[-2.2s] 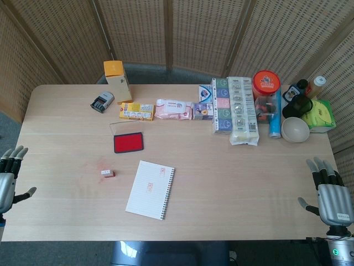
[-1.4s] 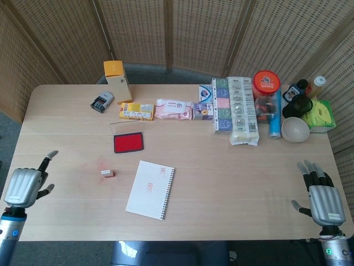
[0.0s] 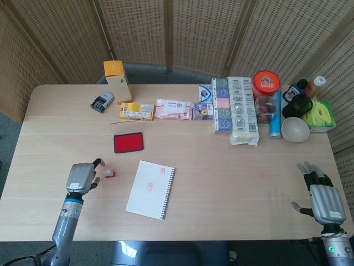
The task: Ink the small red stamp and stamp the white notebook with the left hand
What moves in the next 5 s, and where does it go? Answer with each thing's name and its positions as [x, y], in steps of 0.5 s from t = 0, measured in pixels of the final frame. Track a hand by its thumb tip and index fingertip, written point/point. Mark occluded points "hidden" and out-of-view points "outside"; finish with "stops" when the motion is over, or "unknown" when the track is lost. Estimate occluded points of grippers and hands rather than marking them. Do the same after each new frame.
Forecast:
small red and white stamp: [108, 173] [108, 173] [108, 173] [108, 173] [108, 173] [108, 167] [108, 146] [112, 140] [115, 141] [119, 144] [119, 145]
left robot hand: [99, 178]/[104, 165] [102, 178]/[107, 167] [103, 175]/[108, 167] [103, 174]/[107, 169] [103, 173]/[106, 170] [102, 167]/[105, 164] [104, 144]/[108, 143] [108, 139]/[113, 137] [112, 141]/[117, 139] [116, 143]/[120, 141] [117, 144]/[121, 142]

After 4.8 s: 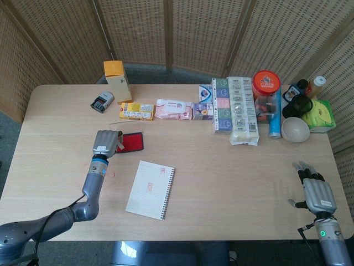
small red and white stamp: [119, 145] [119, 145] [120, 141] [130, 163] [138, 169] [141, 168] [141, 168] [141, 168] [140, 165] [132, 156] [105, 160]
left robot hand: [117, 144]/[121, 142] [117, 144]/[121, 142] [117, 140]/[121, 138] [127, 161]/[132, 160] [135, 167]/[139, 167] [138, 166]/[143, 167] [138, 166]/[143, 166] [138, 166]/[143, 167] [138, 163]/[142, 164] [129, 154]/[133, 155] [102, 158]/[106, 157]

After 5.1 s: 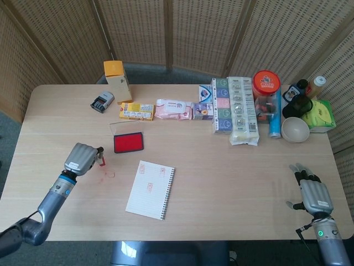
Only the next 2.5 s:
left robot hand: [96, 158]/[101, 157] [96, 162]/[99, 160] [95, 162]/[98, 159] [92, 163]/[96, 154] [71, 172]/[76, 142] [44, 190]/[40, 151]
right robot hand: [287, 202]/[290, 165] [287, 202]/[290, 165] [288, 203]/[291, 166] [287, 203]/[290, 166] [287, 201]/[290, 163] [292, 196]/[298, 157]

